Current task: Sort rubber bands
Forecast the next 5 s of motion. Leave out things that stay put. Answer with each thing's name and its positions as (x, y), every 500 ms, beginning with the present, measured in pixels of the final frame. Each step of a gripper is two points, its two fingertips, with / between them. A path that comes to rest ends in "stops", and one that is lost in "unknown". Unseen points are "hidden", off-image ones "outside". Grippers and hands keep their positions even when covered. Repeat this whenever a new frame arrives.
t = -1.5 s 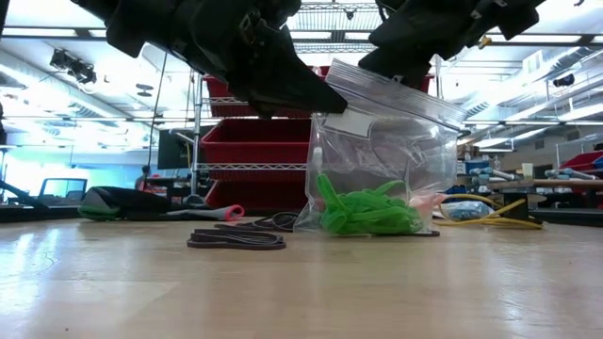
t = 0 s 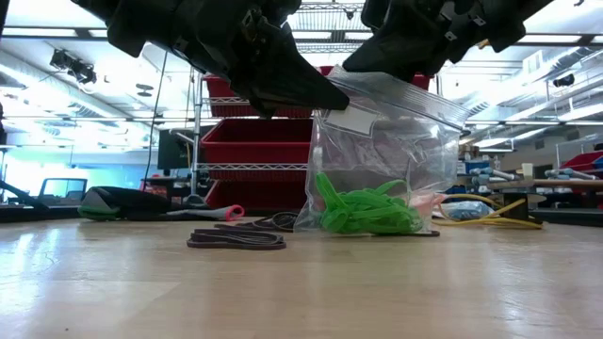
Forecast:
robot's right gripper: (346, 69)/(341, 86) (357, 76)/(351, 93) (359, 76)/(354, 91) (355, 80)/(351, 92) (344, 61)/(341, 74) (352, 62)/(348, 75) (358, 71)/(354, 83) (369, 82)/(364, 94) (363, 72)/(359, 84) (366, 78)/(362, 89) (375, 90)/(370, 101)

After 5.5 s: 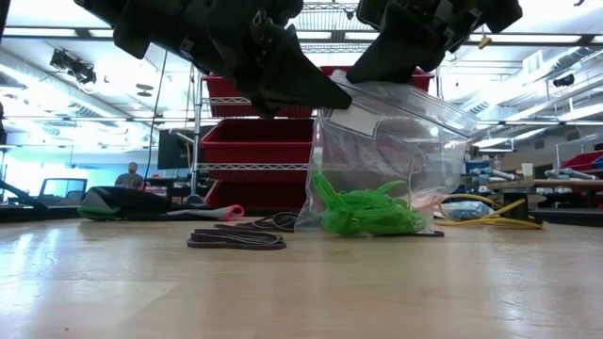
robot's left gripper: (350, 102)/(350, 102) (349, 103)/(349, 103) (350, 101)/(350, 101) (350, 101)/(350, 101) (350, 101)/(350, 101) (356, 88)/(356, 88) (355, 89)/(356, 89) (353, 96)/(353, 96) stops
robot's right gripper: (349, 80)/(346, 91) (355, 41)/(352, 53) (356, 60)/(353, 72) (356, 65)/(353, 77) (356, 71)/(353, 82) (360, 73)/(357, 84) (375, 91)/(372, 101) (371, 71)/(367, 83) (388, 90)/(384, 102) (390, 93)/(386, 103) (391, 112)/(391, 112)

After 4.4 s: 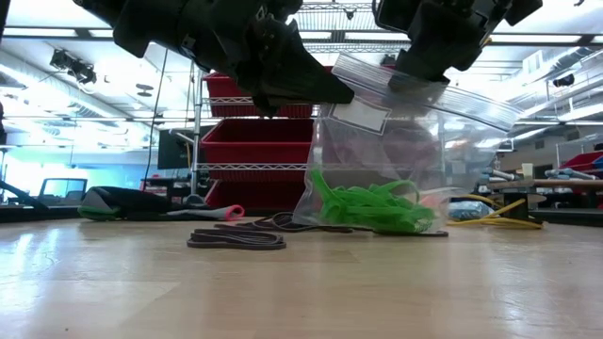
clear zipper bag of green rubber bands: (399, 153) (382, 152) (364, 150) (355, 153) (357, 158) (358, 158) (358, 159) (357, 161) (356, 162) (355, 165) (354, 167)
robot's left gripper: (352, 96)/(352, 96) (352, 96)/(352, 96) (352, 97)/(352, 96) (306, 60)/(307, 60) (315, 49)/(314, 50) (342, 56)/(341, 60) (341, 84)/(337, 88) (345, 106)/(341, 113) (347, 100)/(345, 103) (345, 111)/(344, 112) (343, 113)/(343, 113)
robot's right gripper: (392, 90)/(387, 101) (394, 108)/(393, 109) (388, 113)/(388, 113) (367, 108)/(367, 108) (347, 95)/(347, 95) (349, 99)/(349, 99) (349, 100)/(349, 100) stops

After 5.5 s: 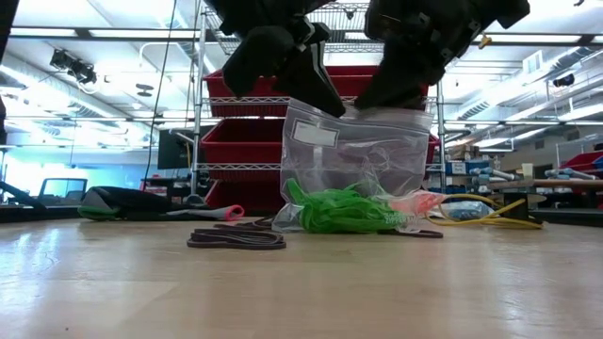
robot's left gripper: (343, 112)/(343, 112) (343, 112)/(343, 112) (346, 108)/(346, 109) (349, 98)/(348, 101) (349, 97)/(347, 102) (352, 100)/(350, 105) (352, 118)/(349, 124) (346, 118)/(344, 124) (345, 121)/(345, 121) (340, 125)/(340, 125) (336, 126)/(336, 126)
robot's right gripper: (357, 109)/(357, 116) (361, 118)/(361, 122) (361, 120)/(361, 120) (361, 120)/(361, 120) (360, 120)/(360, 120) (351, 110)/(351, 110) (351, 109)/(351, 109) (351, 108)/(351, 108) (351, 109)/(351, 109) (365, 135)/(365, 135) (346, 96)/(347, 100)

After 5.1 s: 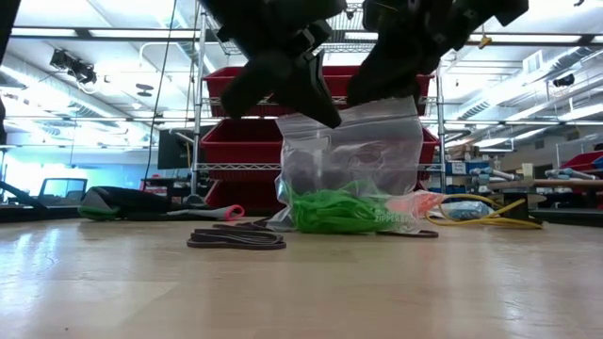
clear zipper bag of green rubber bands: (351, 169) (352, 168) (353, 168) (351, 168) (356, 166) (361, 165) (361, 164) (361, 164) (359, 165) (363, 159) (367, 157)
robot's left gripper: (337, 125)/(337, 125) (343, 120)/(343, 120) (347, 116)/(347, 116) (348, 115)/(348, 115) (349, 118)/(349, 118) (345, 118)/(345, 118) (351, 107)/(351, 107) (357, 96)/(357, 96) (346, 107)/(346, 107) (330, 119)/(330, 119) (337, 89)/(336, 92)
robot's right gripper: (347, 92)/(348, 101) (355, 102)/(356, 113) (361, 111)/(362, 119) (361, 119)/(361, 119) (382, 146)/(382, 146) (351, 94)/(352, 103) (350, 113)/(351, 119) (360, 132)/(360, 132) (358, 132)/(358, 132) (366, 116)/(366, 116) (370, 118)/(370, 118)

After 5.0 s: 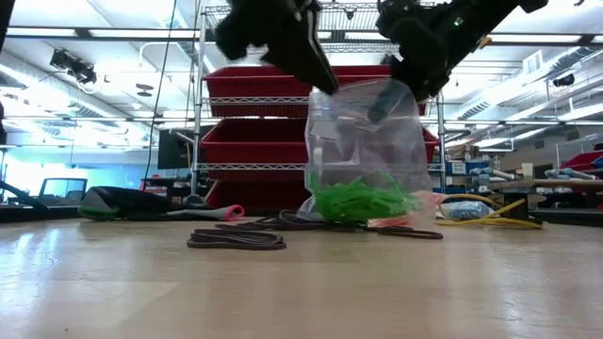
clear zipper bag of green rubber bands: (367, 157) (389, 124) (449, 126) (432, 131) (449, 157) (440, 197) (433, 225) (433, 226) (433, 228) (434, 216) (435, 204)
green rubber band: hidden (343, 220) (343, 220) (343, 220) (344, 218) (341, 214) (331, 195) (298, 173) (282, 179) (269, 183) (257, 184)
robot's left gripper: (337, 89)/(336, 92) (303, 79)/(302, 82) (319, 158)/(318, 160) (313, 215)/(312, 216) (323, 216)/(322, 217) (329, 225)/(329, 227) (330, 196)/(330, 196) (285, 149)/(285, 149) (257, 164)/(257, 164) (241, 162)/(241, 162) (245, 145)/(245, 145)
robot's right gripper: (370, 118)/(370, 118) (394, 69)/(394, 69) (423, 76)/(423, 76) (420, 71)/(420, 71) (417, 69)/(417, 69) (416, 66)/(416, 67) (402, 76)/(402, 79) (409, 104)/(400, 122) (387, 152)/(381, 149) (409, 235)/(407, 206) (412, 162)/(413, 161)

